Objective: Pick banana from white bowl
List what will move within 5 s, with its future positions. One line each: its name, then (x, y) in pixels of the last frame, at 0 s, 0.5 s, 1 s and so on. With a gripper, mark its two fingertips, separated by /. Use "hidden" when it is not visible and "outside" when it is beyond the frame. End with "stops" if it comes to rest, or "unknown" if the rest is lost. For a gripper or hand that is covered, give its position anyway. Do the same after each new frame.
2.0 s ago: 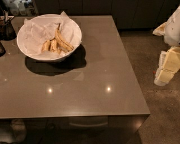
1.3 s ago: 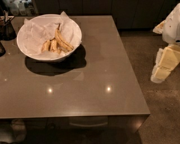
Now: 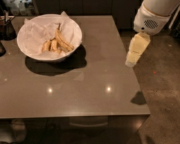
robot gripper: (130, 65)/(137, 22) (118, 55)/(126, 14) (107, 46)/(115, 7) (94, 46)/(104, 8) (82, 45)/(93, 9) (80, 44)/(92, 9) (74, 40)/(90, 10) (70, 37)/(89, 15) (68, 35)/(87, 18) (67, 35)/(82, 21) (65, 37)/(79, 23)

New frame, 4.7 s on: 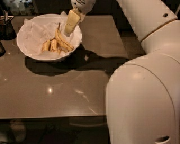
robot gripper: (66, 35)/(81, 21) (65, 37)/(78, 24) (64, 39)/(75, 27) (64, 40)/(72, 29) (63, 41)/(71, 30) (61, 42)/(69, 31) (60, 43)/(67, 32) (60, 43)/(66, 33) (59, 44)/(65, 34) (59, 46)/(65, 36) (60, 47)/(66, 38)

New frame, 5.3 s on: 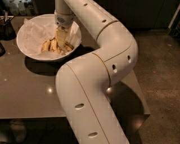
spotted yellow banana: (62, 41) (62, 41) (62, 41) (62, 41) (62, 40) (61, 38) (60, 36) (60, 36) (62, 37) (64, 39) (66, 41)
robot gripper: (61, 47)/(67, 39) (62, 48)/(68, 40) (62, 49)/(68, 41) (62, 48)/(67, 42) (62, 46)/(66, 40) (62, 44)/(66, 38) (62, 42)/(66, 36) (63, 42)/(66, 36) (65, 43)/(68, 38) (66, 45)/(70, 39) (68, 47)/(73, 41)

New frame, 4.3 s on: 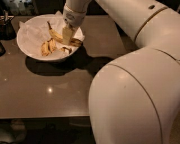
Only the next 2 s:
spotted yellow banana: (64, 39) (65, 40) (67, 42) (69, 45) (69, 52)
robot gripper: (66, 45)/(70, 39) (68, 46)/(72, 40) (70, 48)/(74, 42) (71, 52)/(76, 46) (71, 60)/(76, 53)

